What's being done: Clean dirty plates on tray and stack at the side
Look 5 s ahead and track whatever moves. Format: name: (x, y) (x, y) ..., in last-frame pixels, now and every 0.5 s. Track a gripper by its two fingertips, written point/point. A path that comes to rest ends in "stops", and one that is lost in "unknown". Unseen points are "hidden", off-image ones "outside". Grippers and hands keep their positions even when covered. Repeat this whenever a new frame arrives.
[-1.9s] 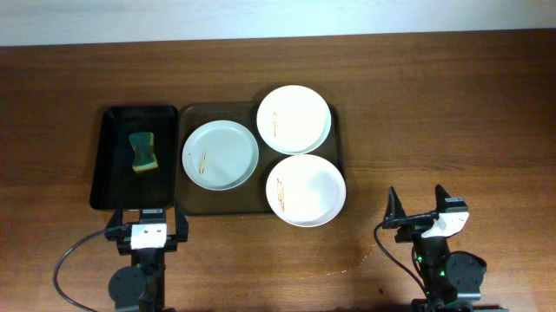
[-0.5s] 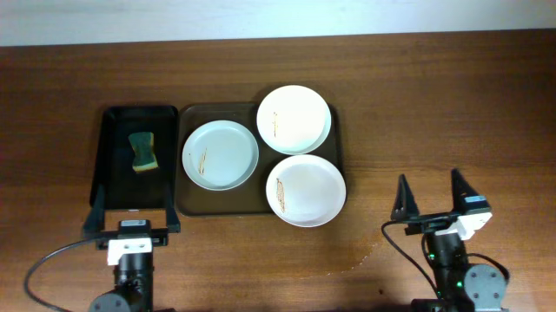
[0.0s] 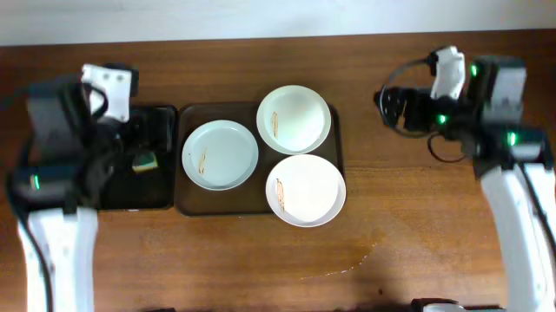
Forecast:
green and yellow sponge: (143, 152) (143, 152) (143, 152) (144, 152) (173, 155) (199, 156) (181, 149) (162, 143) (150, 144) (148, 156) (146, 166)
pale blue plate: (220, 155) (220, 155) (220, 155) (217, 157) (218, 156) (219, 153) (218, 155) (216, 157) (218, 150) (223, 132) (231, 116)
robot's left gripper: (114, 110)/(168, 116) (112, 137)/(154, 121) (98, 147)/(137, 128) (126, 149)/(137, 144) (153, 144)/(153, 144) (198, 157)/(198, 157) (223, 148)/(223, 148) (226, 155)/(226, 155) (143, 164)/(143, 164) stops
robot's right gripper: (375, 98)/(416, 95) (253, 134)/(285, 132) (249, 147)/(264, 148) (252, 157)/(253, 157) (252, 157)/(252, 157) (255, 153)/(256, 153) (255, 151)/(255, 151) (252, 154)/(252, 154) (245, 154)/(259, 155) (255, 138)/(256, 138) (253, 109)/(253, 109)

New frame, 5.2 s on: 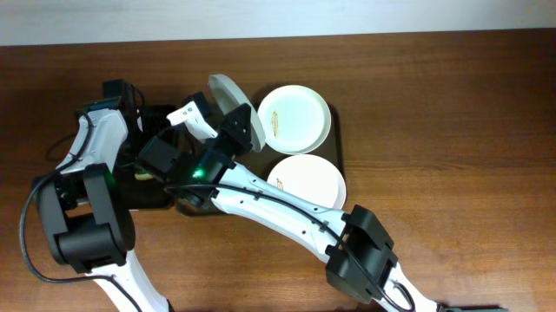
green and yellow sponge: (146, 166) (147, 160) (148, 162) (148, 162) (148, 162) (168, 135) (219, 126) (226, 136) (237, 138) (231, 156) (213, 163)
pale blue plate: (237, 113) (405, 83) (419, 137) (416, 146) stops
pale cream plate: (294, 120) (294, 120) (294, 120) (294, 120) (284, 121) (251, 136) (237, 142) (237, 142) (233, 147) (227, 161) (224, 162)
robot's left gripper: (145, 163)/(145, 163) (144, 156)/(144, 156) (145, 158)/(145, 158) (146, 158)/(146, 158) (146, 158)/(146, 158) (139, 136)/(139, 136) (223, 128)/(223, 128) (232, 144)/(232, 144) (243, 148)/(243, 148) (218, 142)/(218, 142) (210, 158)/(210, 158)
robot's right gripper: (248, 106)/(248, 106) (451, 81)/(451, 81) (457, 151)/(457, 151) (337, 91)/(362, 96) (320, 117)/(323, 118) (269, 143)/(270, 143) (273, 145)/(273, 145) (272, 146)/(272, 146) (266, 152)/(266, 152) (261, 155)/(261, 155) (258, 156)/(258, 156)

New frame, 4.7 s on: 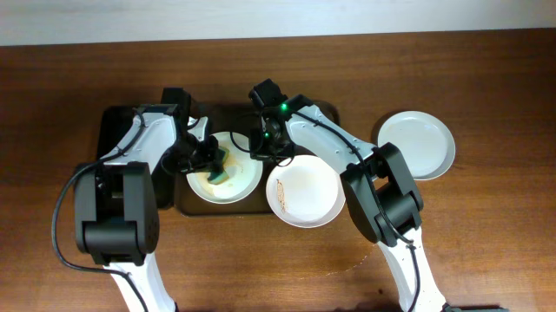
green and yellow sponge: (218, 166) (209, 162) (211, 153) (169, 127) (151, 118) (150, 118) (148, 120) (160, 118) (182, 112) stops
pale cream plate: (225, 167) (223, 159) (228, 152) (253, 132) (261, 107) (341, 96) (406, 120) (416, 144) stops
pinkish white plate: (306, 191) (306, 191) (306, 191) (306, 191) (306, 191) (306, 191) (306, 191) (306, 191) (306, 187) (305, 170) (304, 159)
robot's left gripper: (218, 169)/(218, 169) (207, 164)/(207, 164) (210, 153)/(210, 153) (155, 116)/(155, 116) (150, 119)/(150, 119) (150, 119)/(150, 119) (149, 119)/(149, 119) (148, 122)/(148, 122) (182, 112)/(182, 112) stops
robot's right gripper: (260, 158)/(260, 158) (258, 156)/(259, 156) (263, 153)/(263, 153) (287, 122)/(287, 122) (276, 98)/(276, 98) (343, 86)/(343, 86) (463, 148)/(464, 149) (345, 165)/(366, 170) (333, 195)/(340, 195) (319, 167)/(334, 166) (317, 146)/(342, 144)

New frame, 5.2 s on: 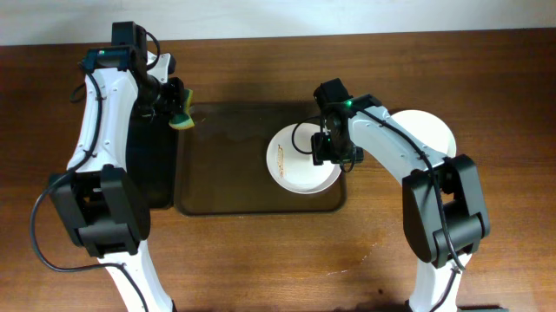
green and yellow sponge: (182, 109) (182, 109) (184, 113) (198, 130) (218, 135) (221, 136) (225, 136) (227, 137) (183, 130) (153, 124) (152, 123)
pinkish white plate: (304, 159) (295, 156) (272, 153) (236, 142) (234, 140) (234, 142) (233, 145) (234, 141) (251, 141) (312, 137) (394, 128)
robot's left gripper: (181, 109)/(181, 109) (181, 109)/(181, 109) (181, 109)/(181, 109) (202, 131)/(202, 131) (209, 128)/(209, 128) (221, 138)/(221, 138) (244, 135)/(244, 135) (234, 159)/(234, 159) (171, 116)/(171, 116) (152, 123)/(152, 123) (152, 122)/(152, 122)
robot's right gripper: (319, 160)/(344, 159) (313, 165)/(334, 162) (305, 152)/(305, 152) (271, 145)/(271, 145) (271, 145)/(271, 145) (273, 144)/(273, 144) (272, 144)/(272, 144) (269, 147)/(270, 147) (265, 149)/(266, 149) (293, 115)/(293, 115) (367, 103)/(367, 103)

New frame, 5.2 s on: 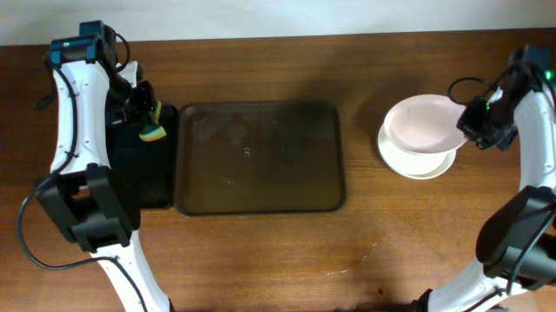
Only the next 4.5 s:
green and yellow sponge: (152, 122) (149, 136) (146, 150) (143, 161) stops
pinkish white plate: (427, 124) (422, 131) (418, 138) (414, 144) stops
robot's left gripper: (151, 121)/(151, 121) (131, 125)/(131, 125) (122, 113)/(163, 102) (136, 85)/(180, 77) (137, 86)/(181, 77) (137, 86)/(181, 77) (125, 62)/(172, 59) (133, 170)/(185, 178) (148, 192)/(196, 201) (148, 192)/(196, 201)
robot's right gripper: (465, 135)/(465, 135) (420, 108)/(458, 126) (415, 104)/(457, 118) (456, 138)/(518, 143) (386, 186)/(431, 177) (383, 191)/(426, 184) stops

